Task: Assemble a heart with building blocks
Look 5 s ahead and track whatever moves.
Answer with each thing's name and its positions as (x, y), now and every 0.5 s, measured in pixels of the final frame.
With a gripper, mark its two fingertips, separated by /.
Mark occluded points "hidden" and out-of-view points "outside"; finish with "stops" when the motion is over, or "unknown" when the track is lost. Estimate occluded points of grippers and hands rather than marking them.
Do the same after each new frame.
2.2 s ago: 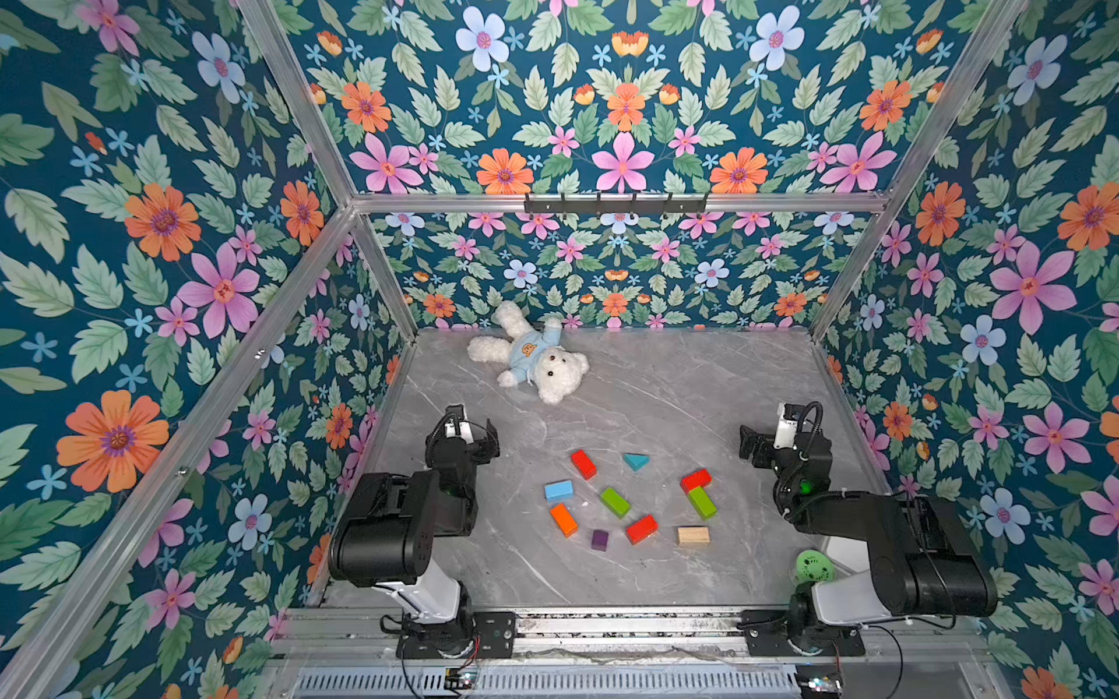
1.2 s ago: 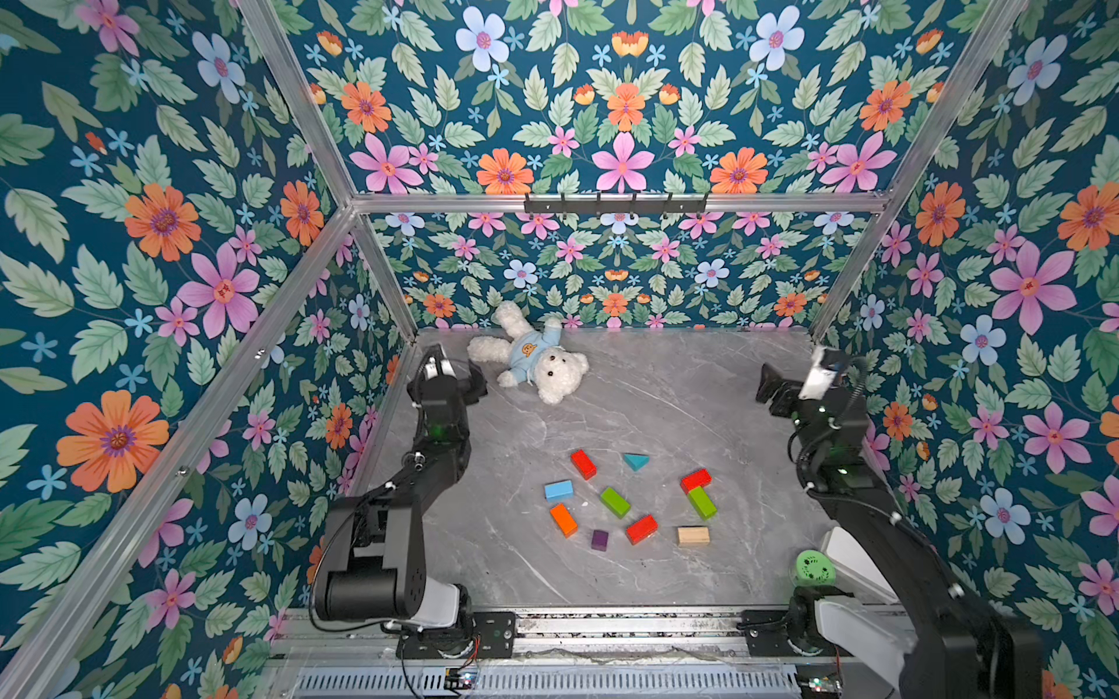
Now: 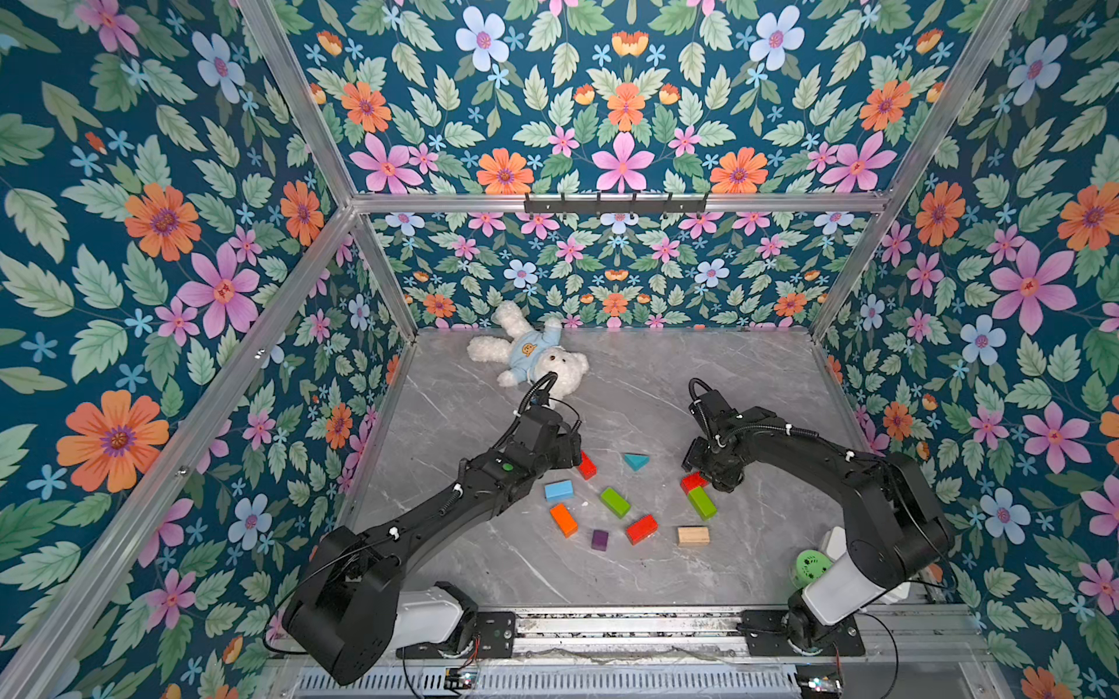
red rectangular block: (696, 479) (689, 477) (670, 464) (663, 462) stops
robot's left gripper: (549, 441)/(579, 439) (553, 447)/(578, 446) (551, 452)/(575, 450) (553, 451)/(577, 450) (551, 451)/(573, 449) (551, 453)/(573, 451) (552, 463)/(575, 460) (563, 467)/(588, 460) (571, 466)/(592, 457) (585, 469)/(600, 462) (601, 466)/(614, 460)
robot's right gripper: (688, 470)/(713, 484) (683, 474)/(692, 479) (663, 457)/(673, 464) (663, 454)/(684, 464) (677, 479)/(687, 480) (665, 472)/(674, 472) (661, 472)/(672, 471) (669, 478)/(684, 477) (676, 481)/(692, 481) stops

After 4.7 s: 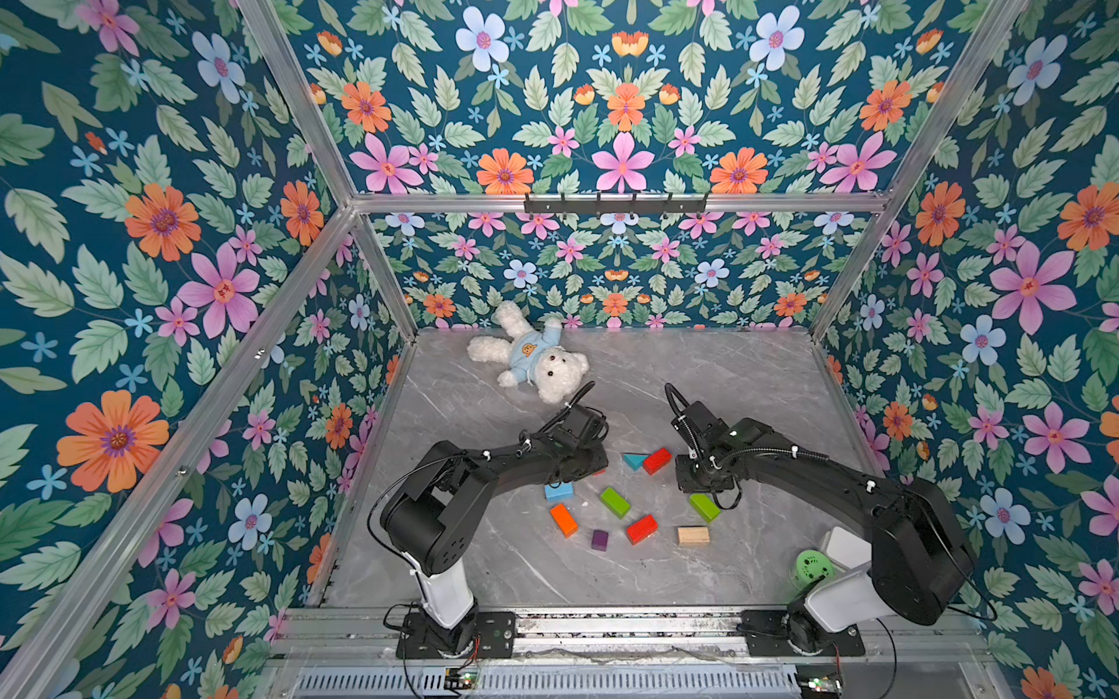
red rectangular block: (594, 461) hidden (610, 461) stops
robot's left gripper: (590, 465)/(603, 459) (603, 471)/(622, 462) (592, 473)/(604, 467) (602, 470)/(611, 466) (593, 474)/(605, 470) (560, 477)/(576, 472) stops
robot's right gripper: (682, 484)/(695, 484) (682, 485)/(695, 485) (683, 485)/(699, 485) (684, 484)/(700, 485) (682, 487)/(699, 487) (692, 513)/(721, 512) (685, 502)/(696, 500) (680, 503)/(705, 501) (675, 504)/(695, 505) (672, 496)/(691, 496) (666, 488)/(688, 490)

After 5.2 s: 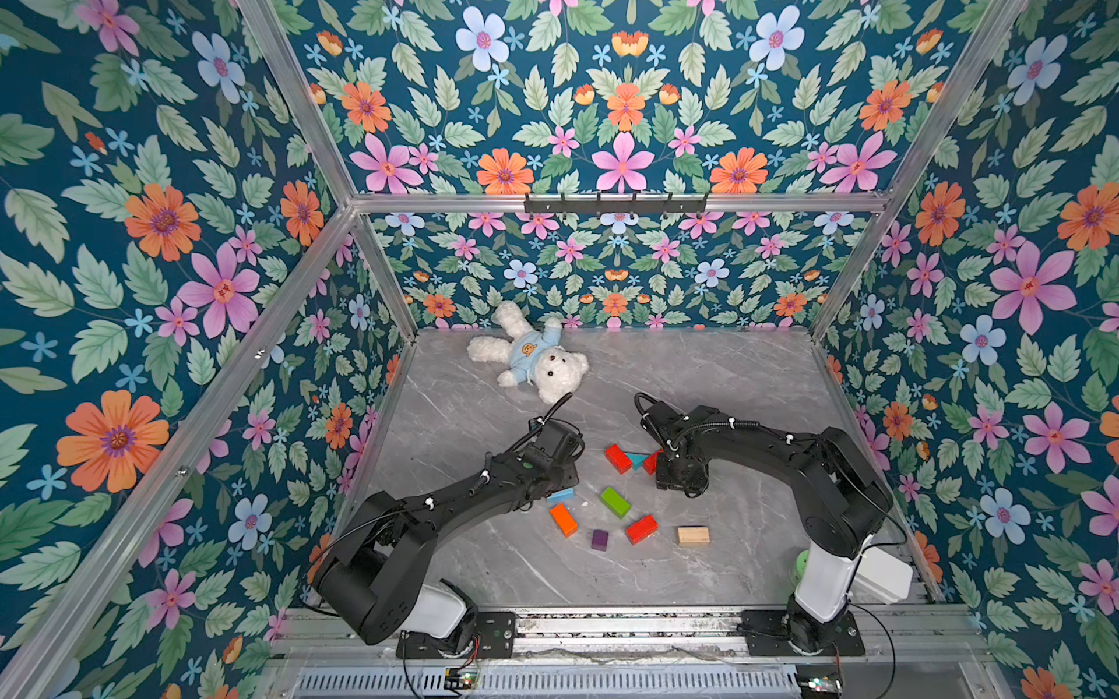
light blue block: (561, 495) (561, 495) (561, 495) (561, 495) (561, 495) (553, 499) (555, 504) (566, 493) (586, 483) (591, 474) hidden
robot's left gripper: (554, 476)/(569, 471) (553, 477)/(569, 472) (553, 477)/(569, 472) (543, 485)/(567, 479) (545, 474)/(572, 474) (549, 488)/(572, 494) (552, 499)/(573, 505) (564, 480)/(574, 483) (583, 475)/(595, 480) stops
robot's right gripper: (666, 487)/(688, 490) (669, 482)/(690, 486) (667, 481)/(689, 485) (668, 482)/(697, 485) (685, 479)/(718, 484) (693, 481)/(726, 487) stops

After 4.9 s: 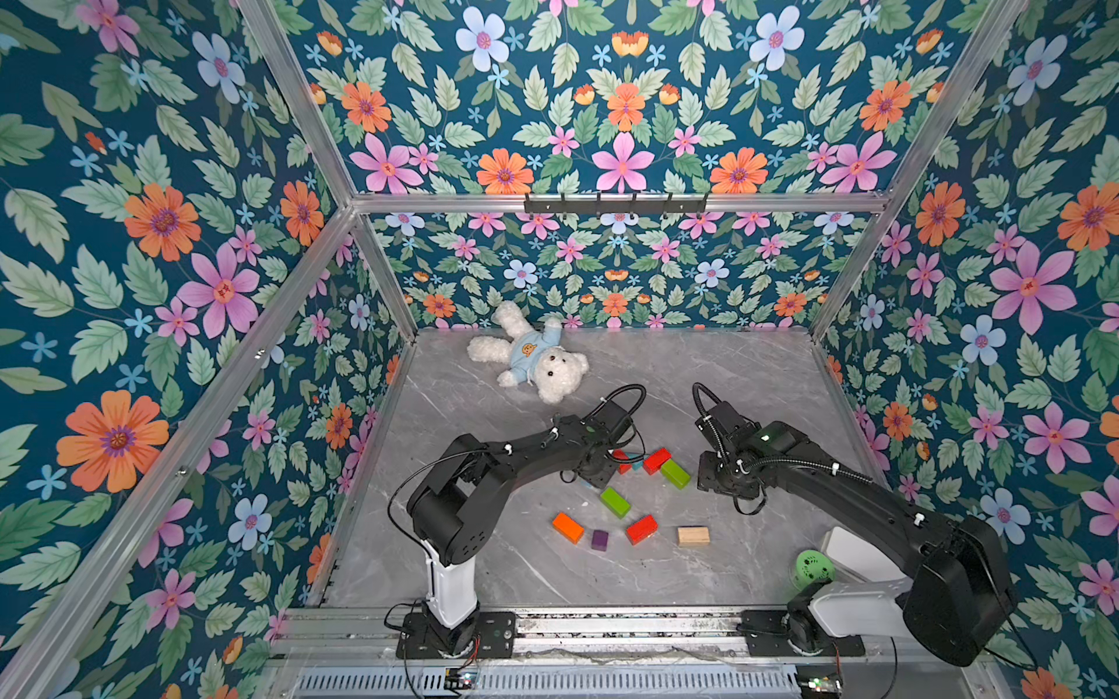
robot's left gripper: (588, 467)/(599, 475) (592, 466)/(601, 474) (595, 466)/(603, 473) (598, 467)/(606, 475) (588, 461)/(609, 473) (591, 482)/(598, 482) (587, 482)/(590, 481) (584, 474)/(587, 474) (581, 472)/(585, 471) (550, 473)/(565, 469) (535, 484)/(550, 479)
robot's right gripper: (701, 481)/(727, 487) (700, 480)/(726, 485) (700, 481)/(725, 486) (699, 482)/(725, 488) (698, 482)/(728, 488) (697, 481)/(728, 487) (697, 480)/(728, 487) (698, 481)/(728, 488) (696, 482)/(726, 488) (622, 509)/(652, 498) (615, 509)/(629, 499)

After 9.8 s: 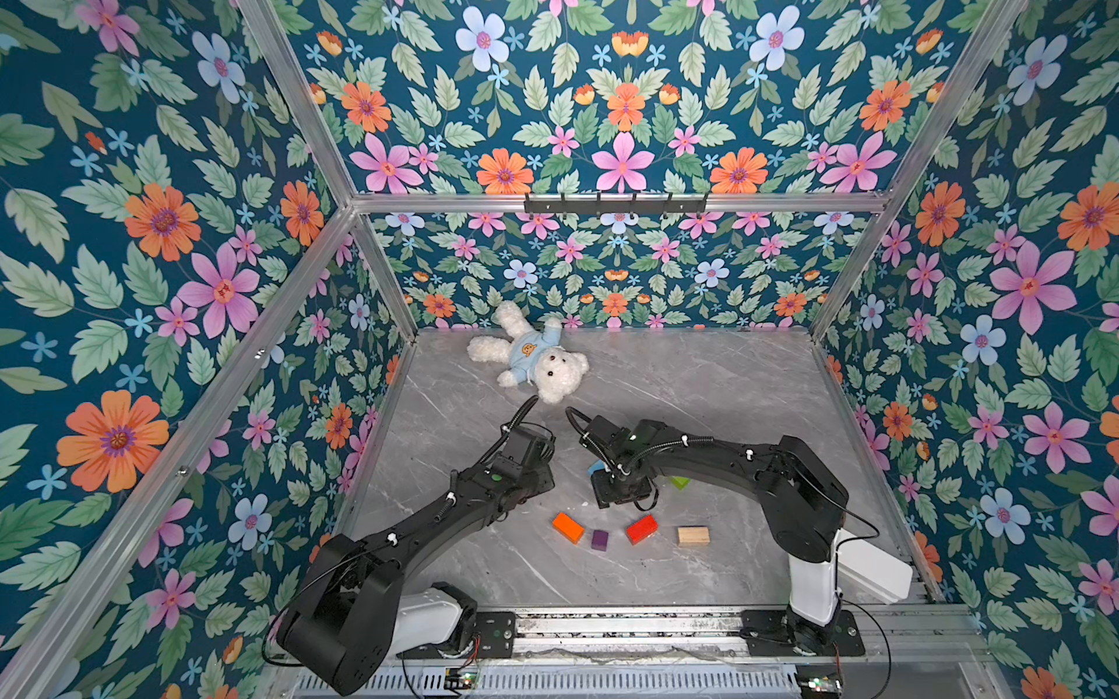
robot's left gripper: (532, 479)/(546, 473) (605, 460)/(626, 464) (673, 513)/(691, 534) (690, 522)/(704, 544) (693, 525)/(707, 548) (697, 531)/(702, 539) (658, 501)/(666, 511) (661, 490)/(670, 498) (661, 490)/(670, 498) (659, 486)/(674, 500) (654, 485)/(679, 500)
robot's right gripper: (600, 501)/(624, 496) (686, 460)/(717, 467) (736, 472)/(768, 490) (742, 480)/(776, 499) (744, 484)/(777, 502) (746, 485)/(775, 502) stops

